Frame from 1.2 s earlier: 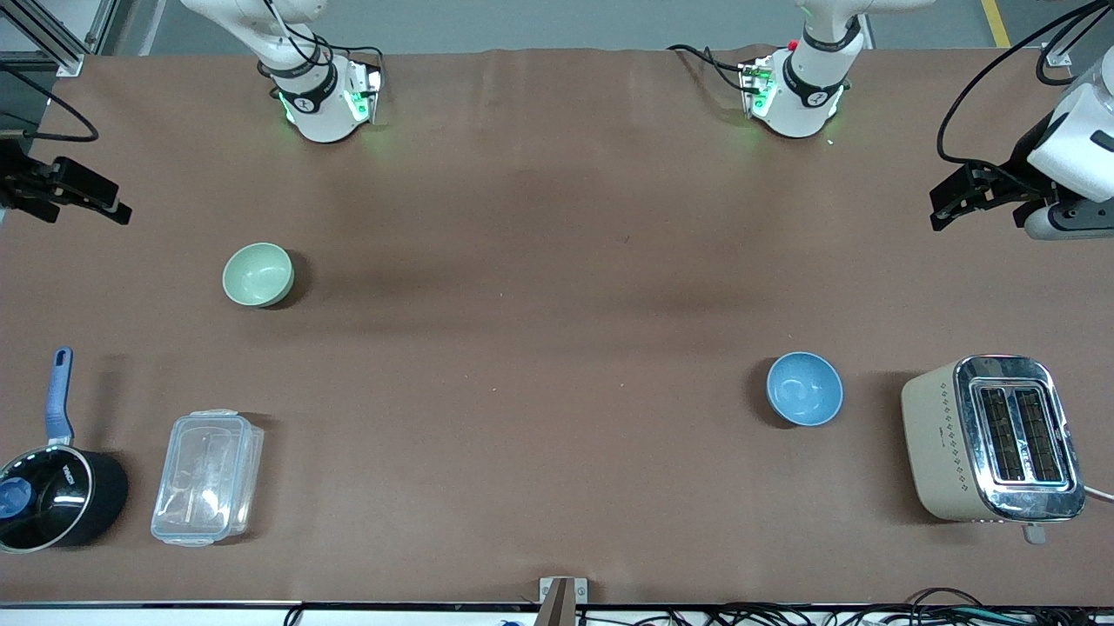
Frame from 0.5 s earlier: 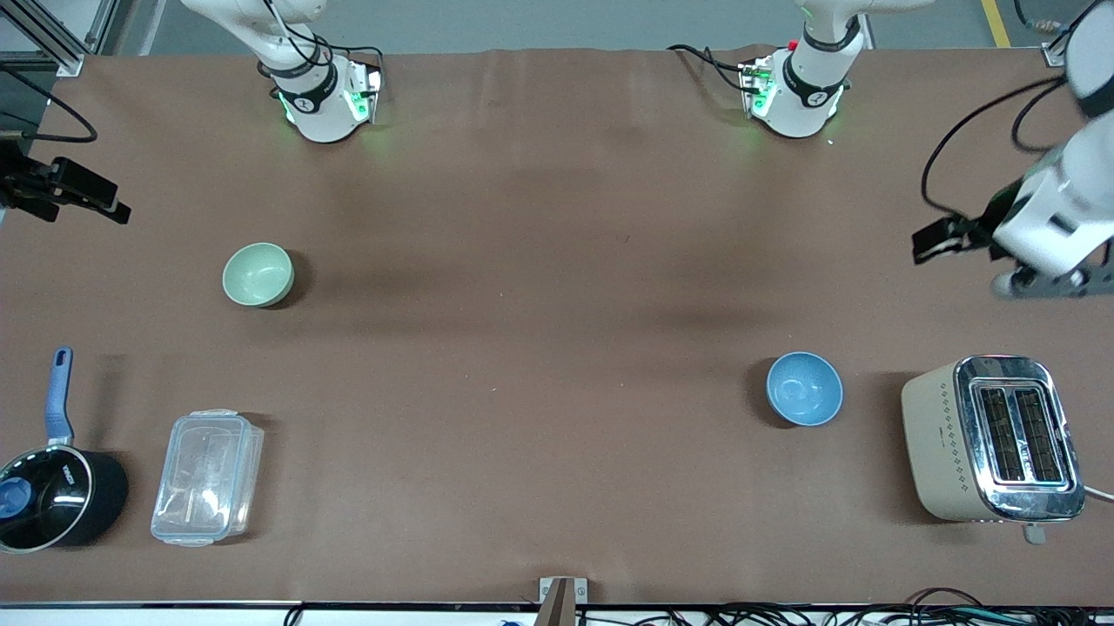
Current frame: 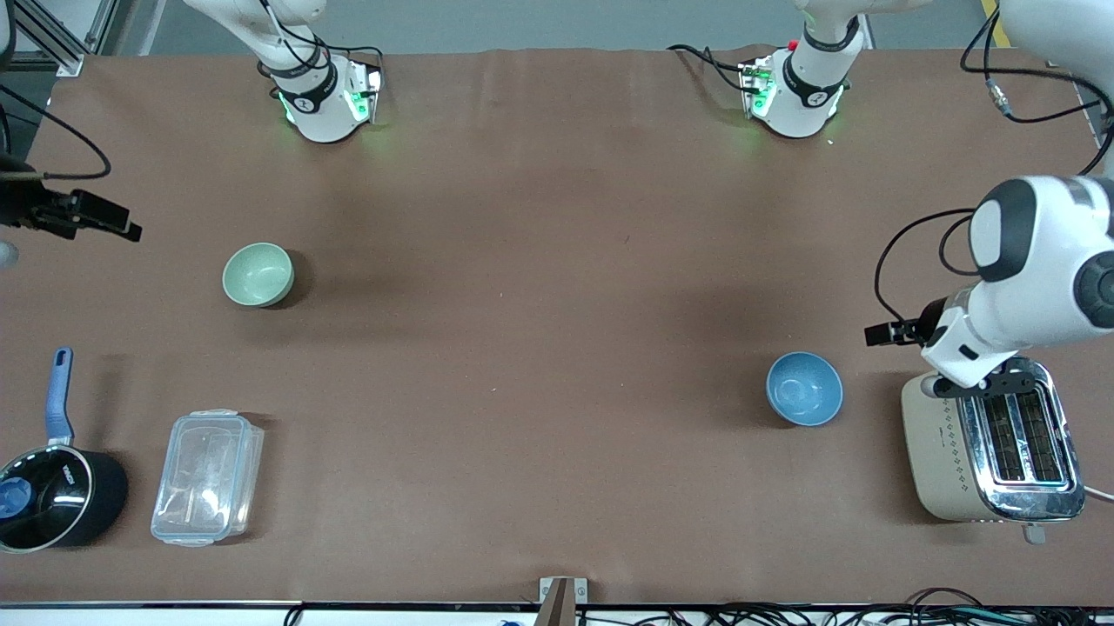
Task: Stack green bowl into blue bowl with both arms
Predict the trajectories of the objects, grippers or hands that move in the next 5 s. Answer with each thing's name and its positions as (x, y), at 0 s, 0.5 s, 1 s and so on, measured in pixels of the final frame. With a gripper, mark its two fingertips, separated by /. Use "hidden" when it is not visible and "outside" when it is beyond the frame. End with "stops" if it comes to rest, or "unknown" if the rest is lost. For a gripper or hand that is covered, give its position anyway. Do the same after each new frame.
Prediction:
green bowl: (258, 275) (258, 275) (258, 275) (258, 275) (250, 270) (239, 265) (236, 270) (244, 275) (347, 281) (451, 287) (522, 290)
blue bowl: (804, 388) (804, 388) (803, 388) (791, 392) (736, 388) (652, 363) (586, 335) (526, 310) (531, 312) (536, 315) (540, 317)
robot's left gripper: (870, 342)/(925, 337) (833, 374)/(875, 367) (814, 387)/(846, 383) (816, 393)/(824, 392) (769, 392)/(771, 392) (656, 347)/(658, 346) (572, 307)/(574, 307) (550, 312)/(563, 310) (641, 352)/(692, 341) (848, 358)/(911, 346) (943, 312)/(1016, 303)
robot's right gripper: (78, 235)/(137, 237) (128, 276)/(176, 278) (197, 282)/(235, 283) (226, 281)/(253, 281) (240, 268)/(244, 267) (184, 260)/(186, 260) (140, 272)/(142, 271) (204, 275)/(206, 275) (333, 289)/(335, 289) (460, 284)/(462, 284) (492, 285)/(494, 285)

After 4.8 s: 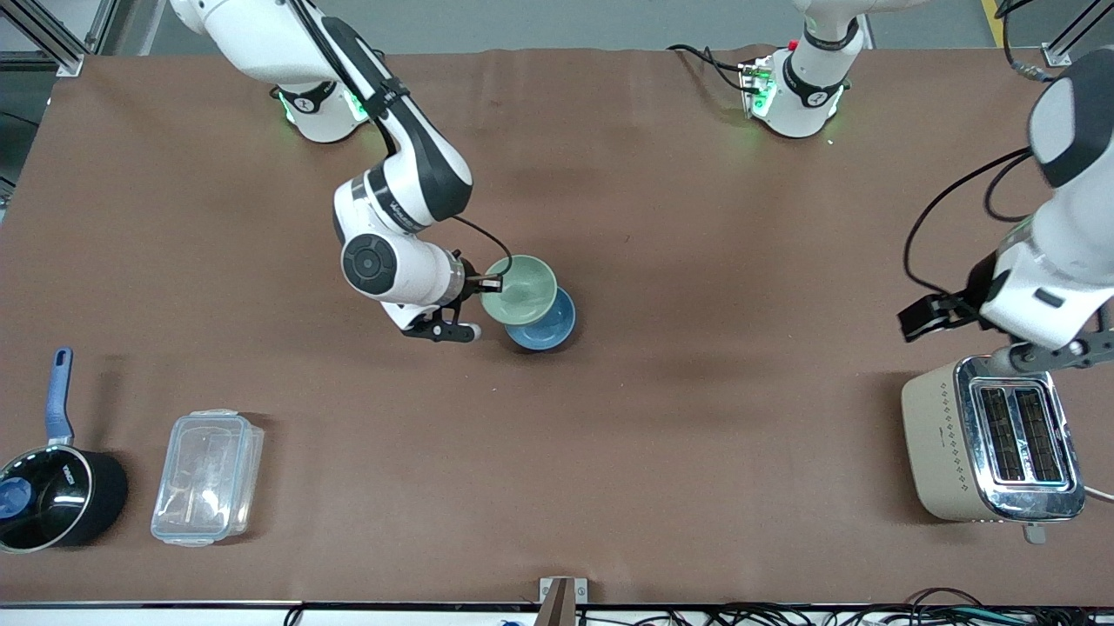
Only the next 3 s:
green bowl: (519, 290) (530, 289) (540, 298) (539, 303) (538, 309) stops
robot's left gripper: (910, 334)/(978, 323) (975, 280)/(1050, 271) (971, 252)/(1046, 244) (970, 228)/(1045, 223) (966, 229)/(1041, 224) (961, 229)/(1035, 224) (956, 229)/(1030, 225)
robot's right gripper: (486, 286)/(487, 286) (497, 282)/(499, 282) (507, 291)/(509, 291) (506, 299)/(508, 299) (506, 301)/(511, 302) (482, 304)/(515, 314) (265, 319)/(317, 336)

